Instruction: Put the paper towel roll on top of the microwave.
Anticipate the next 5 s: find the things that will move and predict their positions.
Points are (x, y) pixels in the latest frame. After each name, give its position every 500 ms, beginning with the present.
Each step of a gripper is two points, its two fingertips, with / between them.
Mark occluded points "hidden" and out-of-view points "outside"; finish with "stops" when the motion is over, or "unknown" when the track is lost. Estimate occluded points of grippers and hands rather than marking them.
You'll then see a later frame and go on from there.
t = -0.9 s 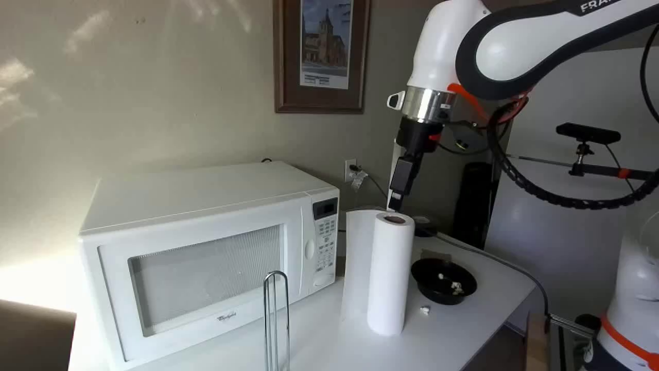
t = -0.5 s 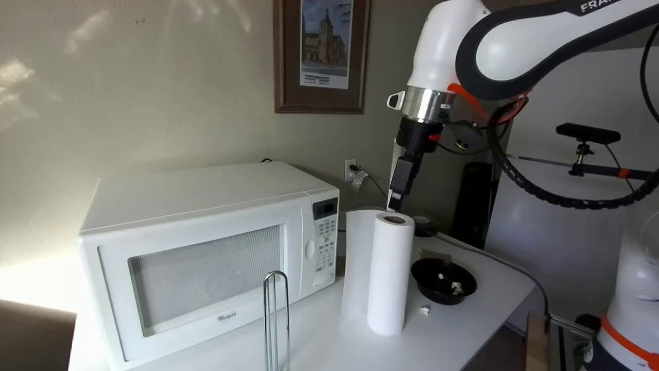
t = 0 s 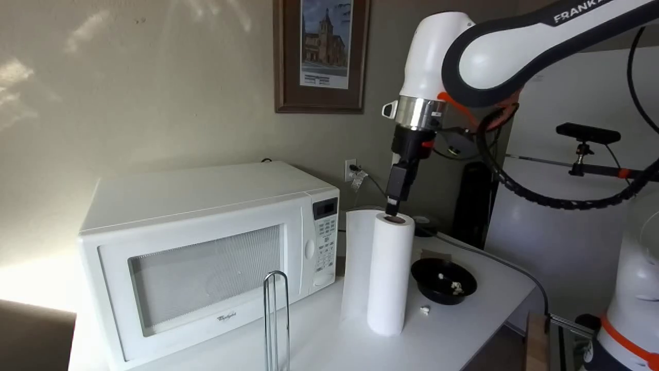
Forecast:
white paper towel roll: (389, 274) (389, 274) (389, 274) (389, 274) (389, 274) (389, 270) (389, 260) (382, 213) (370, 180) (363, 164) (356, 124)
gripper: (401, 200)/(392, 215) (389, 206)/(379, 220) (386, 214)/(375, 228) (389, 217)/(379, 231) (393, 224)/(385, 236) (390, 231)/(388, 235) (390, 216)/(388, 218) (383, 164)/(382, 166) (372, 124)/(371, 126) (371, 122)/(370, 123) (367, 69)/(366, 70)

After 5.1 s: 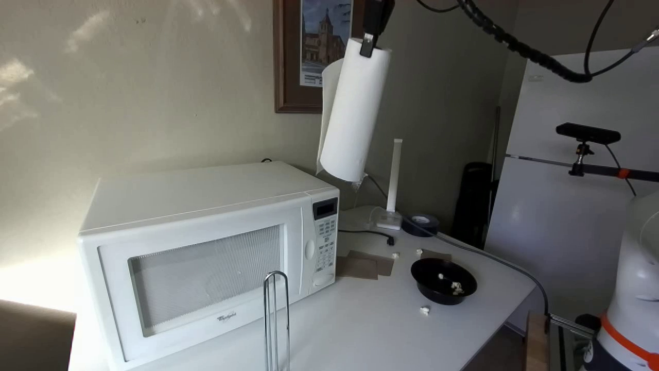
white paper towel roll: (354, 111) (334, 96) (321, 104) (314, 114) (309, 121) (307, 124) (306, 127) (305, 129) stops
gripper: (367, 55)/(366, 55) (347, 38)/(346, 39) (327, 53)/(326, 54) (320, 62)/(319, 62) (315, 69)/(314, 70) (312, 74)/(311, 74) (312, 77)/(311, 78) (312, 79)/(311, 80) (313, 75)/(310, 78) (314, 64)/(310, 68) (318, 38)/(313, 40)

